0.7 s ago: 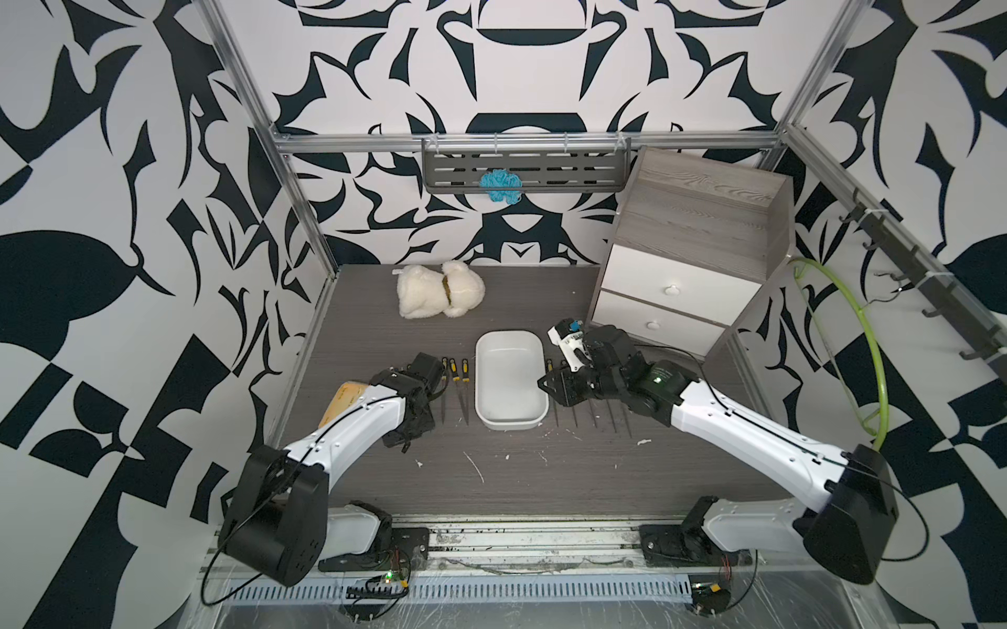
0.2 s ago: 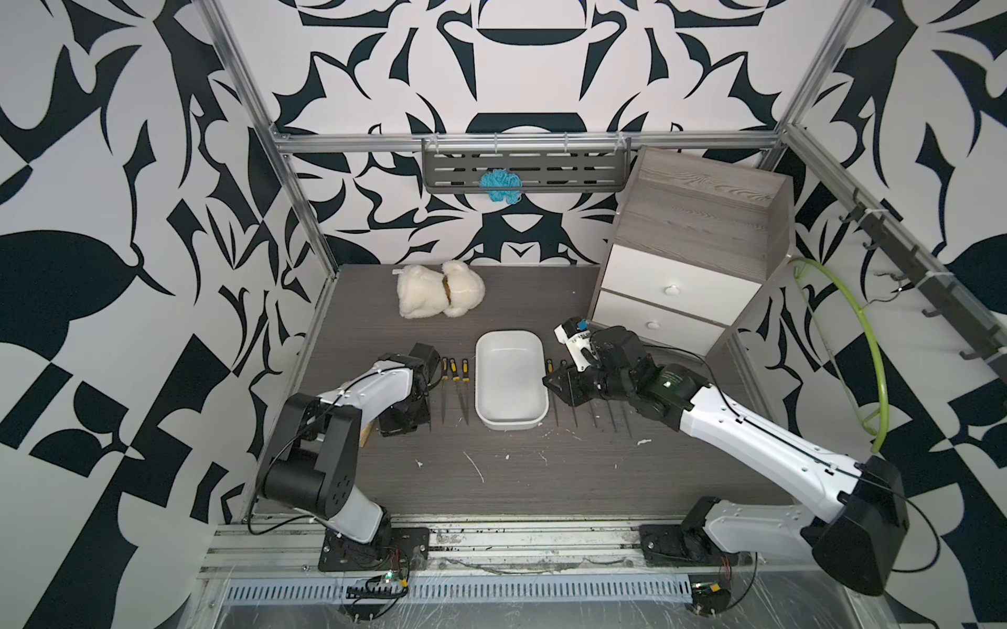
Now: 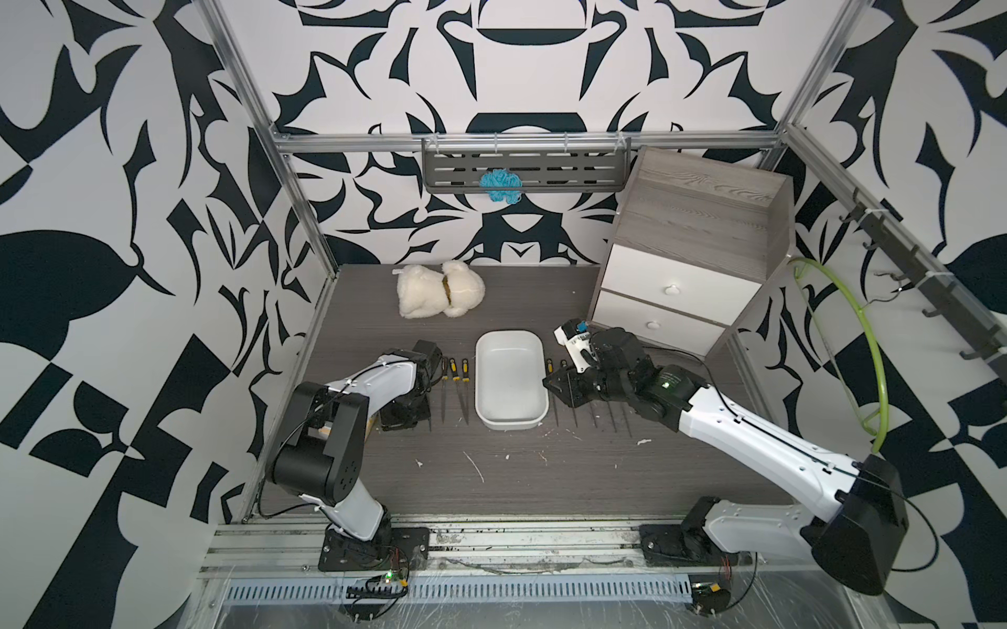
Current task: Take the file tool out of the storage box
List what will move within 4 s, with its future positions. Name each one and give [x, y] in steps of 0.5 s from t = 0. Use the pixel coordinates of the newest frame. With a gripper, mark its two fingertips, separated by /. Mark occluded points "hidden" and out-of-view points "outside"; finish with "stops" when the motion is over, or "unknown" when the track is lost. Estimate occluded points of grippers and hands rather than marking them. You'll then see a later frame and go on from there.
left gripper: [385, 428]/[409, 425] [387, 424]/[410, 422] [385, 421]/[409, 418] [395, 385]/[408, 393] [406, 361]/[412, 377] [413, 358]/[419, 376] stops
right gripper: [544, 382]/[560, 398] [542, 384]/[558, 399] [546, 384]/[560, 398] [595, 379]/[601, 397] [628, 373]/[630, 393] [633, 369]/[635, 388] [633, 368]/[635, 387] [634, 363]/[636, 384] [633, 373]/[634, 392]

